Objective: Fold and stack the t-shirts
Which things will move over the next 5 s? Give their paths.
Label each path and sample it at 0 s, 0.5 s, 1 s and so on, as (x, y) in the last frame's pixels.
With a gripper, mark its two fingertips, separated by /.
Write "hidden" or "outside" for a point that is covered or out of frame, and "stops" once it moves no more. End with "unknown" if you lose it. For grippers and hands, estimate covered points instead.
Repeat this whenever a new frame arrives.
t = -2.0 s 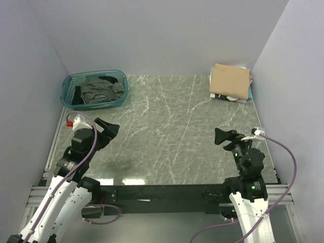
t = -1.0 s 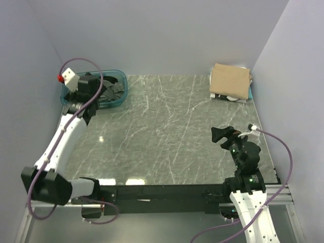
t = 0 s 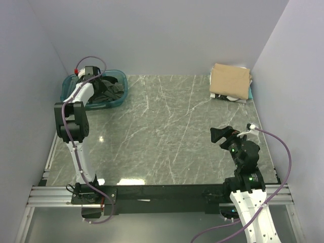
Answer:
dark grey t-shirt: (101, 90) (101, 89) (93, 77) (101, 73) (156, 97) (171, 137) (175, 146) (175, 146) (175, 146) (175, 144) (176, 142)
robot's left gripper: (91, 101)/(102, 92) (95, 93)/(95, 93) (76, 55)/(76, 55) (88, 43)/(88, 43) (141, 67)/(141, 67) (128, 126)/(142, 120) (130, 152)/(144, 147) (134, 156)/(148, 151) (137, 157)/(151, 152) (145, 153)/(155, 150) (149, 149)/(155, 148)
robot's right gripper: (211, 128)/(224, 133) (211, 128)/(224, 133) (211, 128)/(224, 133) (211, 128)/(224, 133) (212, 128)/(224, 132) (210, 129)/(222, 134) (187, 147)/(200, 147) (171, 159)/(185, 158) (176, 156)/(177, 156) (192, 139)/(192, 139) (201, 134)/(201, 134)

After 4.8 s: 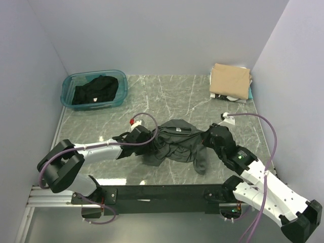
dark grey t-shirt: (176, 143) (176, 142) (177, 117) (184, 121) (172, 130) (159, 139) (156, 141) (156, 141) (162, 139) (172, 135) (179, 132)
robot's left gripper: (146, 151)/(156, 148) (147, 144)/(147, 144) (131, 89)/(131, 89) (95, 76)/(95, 76) (119, 61)/(119, 61) (134, 102)/(149, 99) (134, 107)/(150, 103) (126, 140)/(142, 135) (130, 147)/(145, 141) (168, 156)/(183, 153) (176, 156)/(192, 155)
robot's right gripper: (202, 134)/(202, 134) (203, 132)/(203, 132) (227, 105)/(227, 105) (264, 101)/(264, 101) (238, 75)/(238, 75) (192, 98)/(202, 100) (188, 103)/(200, 106) (169, 148)/(182, 147) (172, 148)/(186, 150) (180, 120)/(193, 124) (185, 108)/(198, 110)

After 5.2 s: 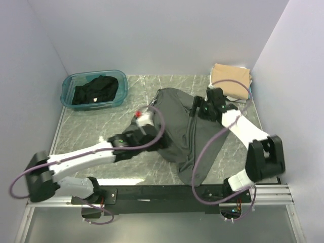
dark grey t-shirt: (179, 132) (179, 132) (179, 132) (178, 132) (173, 127) (167, 123) (167, 123) (167, 123) (169, 123) stops
robot's left gripper: (154, 144)/(171, 141) (117, 140)/(130, 130) (122, 136)/(130, 131) (128, 133)/(128, 133) (116, 148)/(116, 148) (119, 152)/(119, 152) (121, 148)/(121, 148) stops
robot's right gripper: (190, 114)/(204, 118) (194, 143)/(207, 148) (195, 144)/(208, 150) (197, 146)/(210, 152) (190, 129)/(203, 134) (182, 108)/(195, 110) (205, 135)/(218, 142) (208, 147)/(209, 147) (217, 148)/(217, 148) (213, 141)/(223, 146) (214, 158)/(222, 163)

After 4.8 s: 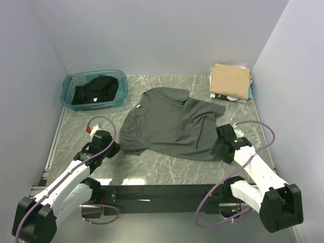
dark grey t-shirt: (170, 126) (170, 126) (170, 123) (169, 116) (156, 131) (162, 145) (169, 143) (170, 138) (170, 140) (170, 144) (171, 146)
robot's left gripper: (121, 146)/(121, 146) (121, 147)/(121, 147) (120, 141)/(120, 141) (102, 98)/(102, 98) (53, 84)/(53, 84) (72, 80)/(72, 80) (128, 90)/(128, 90) (141, 83)/(141, 83) (137, 94)/(137, 94) (135, 110)/(135, 110) (134, 126)/(134, 126)
robot's right gripper: (214, 154)/(223, 160) (215, 157)/(220, 161) (216, 153)/(216, 153) (238, 113)/(238, 113) (268, 114)/(268, 114) (252, 117)/(252, 117) (225, 111)/(225, 111) (222, 103)/(222, 103) (222, 103)/(222, 103) (223, 107)/(223, 107) (224, 110)/(224, 110)

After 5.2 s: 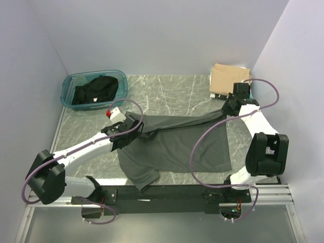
dark grey t-shirt: (171, 147) (171, 148) (171, 148) (171, 148) (170, 141) (169, 134) stops
robot's left gripper: (134, 132)/(134, 132) (130, 142)/(131, 141) (122, 142)/(137, 133) (129, 127)/(143, 119) (128, 120)/(141, 112) (129, 111)/(141, 103) (139, 125)/(155, 120) (150, 167)/(167, 166) (146, 156)/(164, 153) (143, 152)/(160, 149) (148, 164)/(165, 164)
robot's right gripper: (224, 112)/(224, 112) (225, 129)/(232, 134) (217, 122)/(229, 130) (207, 123)/(219, 130) (206, 117)/(218, 123) (208, 109)/(220, 115) (209, 114)/(222, 121) (208, 127)/(221, 134) stops

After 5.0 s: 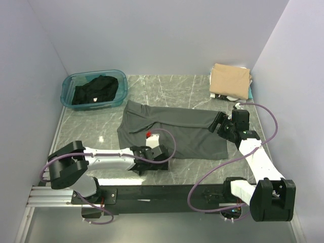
dark grey t-shirt: (169, 135) (169, 138) (169, 138) (169, 138) (169, 138) (169, 138) (169, 138) (169, 138) (170, 135) (171, 132) (172, 129)
robot's left gripper: (148, 165)/(165, 165) (150, 170)/(167, 173) (131, 181)/(146, 180) (133, 179)/(141, 177) (139, 179)/(139, 179) (139, 177)/(139, 177) (135, 176)/(135, 176) (134, 175)/(134, 175) (140, 153)/(140, 153) (139, 137)/(139, 137) (140, 121)/(140, 121)
robot's right gripper: (209, 128)/(222, 134) (209, 128)/(222, 134) (210, 128)/(222, 134) (213, 133)/(226, 140) (221, 139)/(232, 150) (217, 148)/(225, 161) (219, 154)/(223, 162) (221, 159)/(221, 159) (221, 152)/(221, 152) (221, 145)/(221, 145) (221, 136)/(221, 136)

